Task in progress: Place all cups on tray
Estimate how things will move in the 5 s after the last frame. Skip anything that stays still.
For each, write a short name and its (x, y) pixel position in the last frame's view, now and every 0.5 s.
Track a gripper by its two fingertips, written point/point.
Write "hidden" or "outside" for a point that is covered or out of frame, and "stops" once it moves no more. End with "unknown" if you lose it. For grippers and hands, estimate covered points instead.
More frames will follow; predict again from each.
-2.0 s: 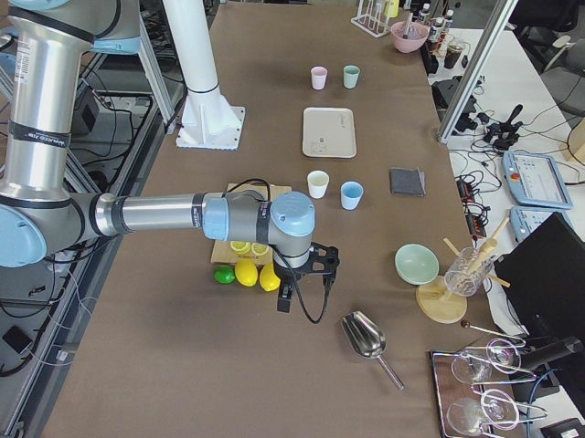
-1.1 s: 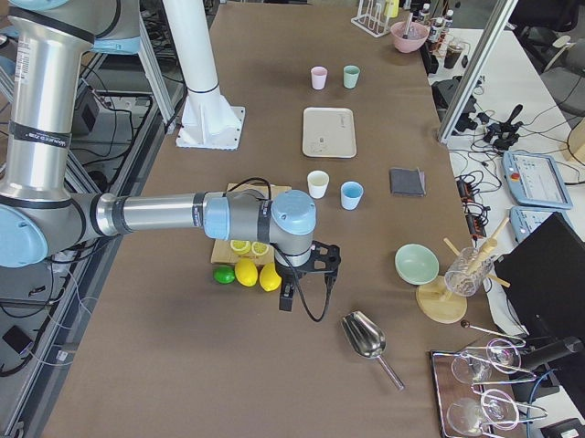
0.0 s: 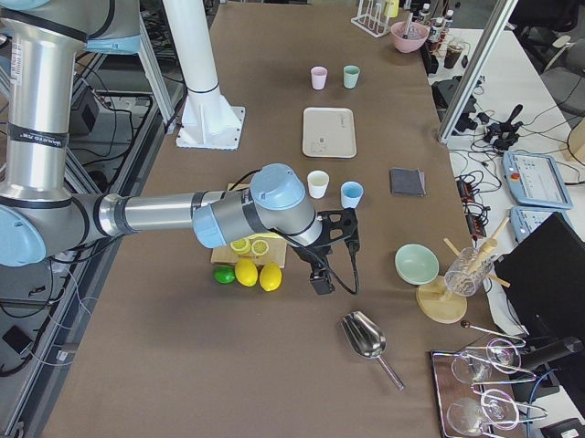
green cup: (351, 77) (351, 77) (351, 77) (351, 77) (351, 77) (351, 77) (351, 77) (355, 76) (364, 74) (354, 88) (344, 101)
robot's left gripper: outside outside outside (356, 19)/(351, 26) (358, 45)/(356, 52) (359, 58)/(356, 65) (354, 67)/(352, 73) (355, 70)/(355, 70) (365, 66)/(365, 66) (359, 81)/(359, 81) (341, 99)/(341, 100)
robot's right gripper: (329, 254)/(331, 288) (341, 243)/(348, 275) (350, 224)/(358, 253) (353, 205)/(356, 232) (351, 198)/(352, 223) (350, 198)/(351, 223) (349, 198)/(351, 224) (349, 196)/(350, 221) (343, 185)/(339, 209) (339, 175)/(333, 197) (345, 177)/(341, 198)

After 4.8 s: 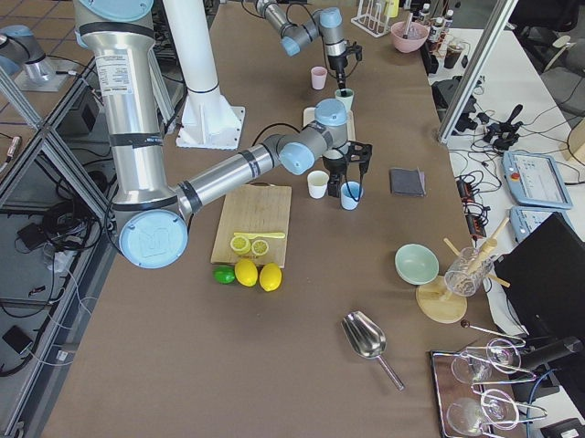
blue cup: (351, 195) (351, 195) (351, 195) (351, 195) (351, 195) (351, 192) (350, 190) (349, 175) (348, 157) (346, 138) (345, 133)
robot's left gripper: (345, 95)/(345, 95) (341, 101)/(341, 102) (344, 99)/(344, 101) (355, 75)/(356, 84) (359, 62)/(358, 70) (359, 60)/(358, 68) (359, 54)/(359, 62) (350, 38)/(348, 47) (335, 36)/(332, 45) (330, 43)/(329, 51) (329, 47)/(329, 55)
robot's right gripper: (342, 174)/(337, 196) (349, 178)/(345, 199) (350, 180)/(346, 201) (351, 186)/(347, 206) (352, 192)/(350, 207) (348, 195)/(346, 209) (347, 195)/(346, 197) (357, 170)/(357, 171) (355, 139)/(355, 139) (343, 132)/(342, 132) (341, 135)/(341, 136)

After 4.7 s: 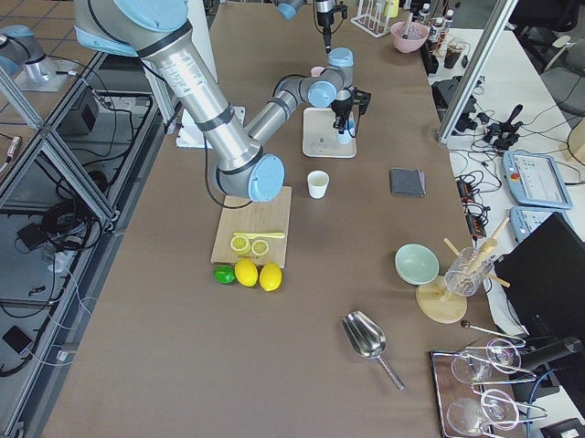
pink cup: (319, 78) (319, 78) (319, 78) (321, 76) (323, 74) (326, 72) (323, 83) (321, 90) (319, 97) hidden hidden
cream cup: (317, 184) (317, 184) (317, 184) (317, 184) (317, 184) (317, 184) (317, 184) (317, 184) (317, 184) (319, 172) (320, 157)
robot's left gripper: (329, 44)/(329, 52) (328, 49)/(329, 56) (323, 58)/(323, 66) (319, 68)/(318, 75) (322, 71)/(322, 71) (328, 65)/(328, 65) (324, 77)/(324, 78) (322, 85)/(322, 85) (318, 91)/(318, 92) (316, 96)/(316, 96) (314, 102)/(314, 102)
robot's right gripper: (342, 132)/(341, 133) (341, 136)/(341, 137) (348, 123)/(344, 135) (357, 125)/(352, 143) (350, 149)/(348, 168) (338, 174)/(335, 192) (330, 174)/(327, 191) (324, 174)/(321, 191) (319, 179)/(317, 193) (317, 183)/(317, 183) (319, 163)/(319, 163)

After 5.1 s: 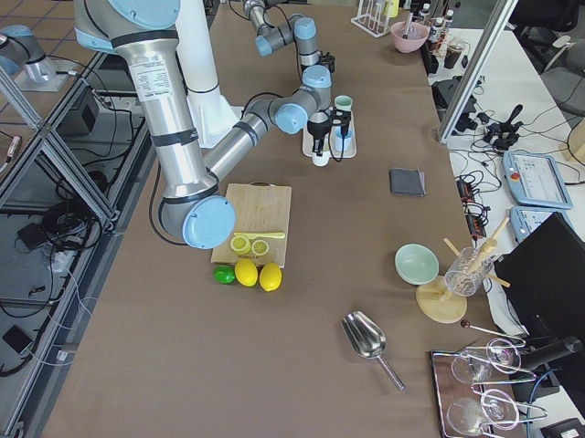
cream cup: (321, 153) (315, 138) (312, 129) (315, 133) (319, 138) stops
robot's left gripper: (316, 102)/(316, 102) (323, 95)/(323, 100) (332, 78)/(333, 88) (336, 67)/(336, 77) (336, 66)/(335, 76) (337, 65)/(336, 74) (341, 45)/(339, 54) (347, 1)/(342, 10) outside outside outside
robot's right gripper: (320, 155)/(320, 155) (316, 132)/(316, 133) (309, 128)/(308, 129) (313, 131)/(313, 131) (318, 135)/(317, 136) (324, 127)/(321, 136) (341, 126)/(338, 144) (354, 172)/(358, 193) (336, 230)/(342, 256) (311, 261)/(314, 290) (306, 268)/(308, 298)

